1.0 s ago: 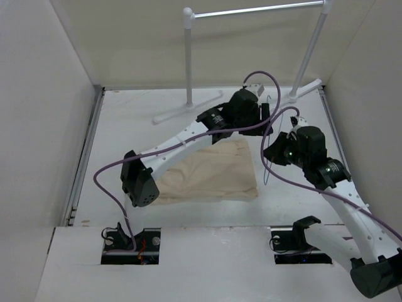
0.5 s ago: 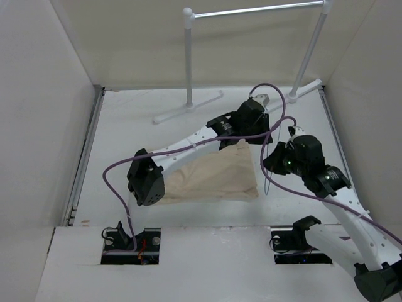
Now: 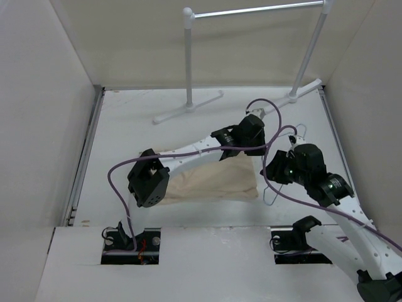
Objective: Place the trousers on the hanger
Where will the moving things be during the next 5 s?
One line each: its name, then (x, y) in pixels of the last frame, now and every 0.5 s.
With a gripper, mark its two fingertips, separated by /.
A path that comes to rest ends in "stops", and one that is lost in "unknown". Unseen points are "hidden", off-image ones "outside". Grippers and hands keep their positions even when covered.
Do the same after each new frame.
beige trousers: (200, 173) (200, 173) (200, 173) (205, 173) (214, 172) (210, 172) (213, 162) (228, 150) (215, 153) (241, 130) (245, 81)
light blue wire hanger: (282, 164) (266, 172) (254, 169) (236, 169) (208, 168) (210, 161) (214, 139) (224, 124) (227, 118) (250, 82) (268, 40)
robot's left gripper: (266, 152)/(267, 152) (251, 168)/(253, 167) (240, 163)/(242, 162) (226, 164)/(227, 164) (193, 164)/(194, 164) (205, 151)/(207, 151) (219, 106)/(220, 107) (228, 108)/(230, 108) (215, 106)/(227, 107) (156, 85)/(184, 77) (155, 155)/(178, 147)
robot's right gripper: (261, 172)/(266, 173) (261, 171)/(265, 173) (246, 171)/(254, 176) (256, 161)/(256, 161) (262, 167)/(262, 167) (259, 166)/(266, 174) (252, 140)/(262, 141) (207, 144)/(214, 141) (213, 134)/(213, 134) (235, 84)/(235, 84) (250, 44)/(251, 44)

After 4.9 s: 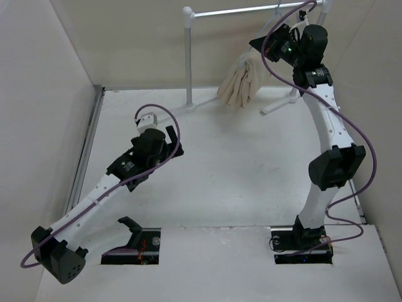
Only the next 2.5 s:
beige trousers: (243, 79) (257, 95) (258, 100) (261, 97) (265, 86) (261, 87)
light blue wire hanger: (268, 39) (270, 50) (279, 56) stops
robot's left gripper: (156, 150)/(180, 143) (152, 158)/(173, 148) (156, 155)/(178, 145) (166, 153)/(187, 144) (170, 148)/(191, 139) (173, 150)/(195, 142)
robot's right gripper: (250, 42)/(250, 42) (247, 57)/(250, 61) (263, 51)/(274, 62) (274, 113)/(288, 123) (279, 115)/(294, 126) (276, 152)/(290, 165)

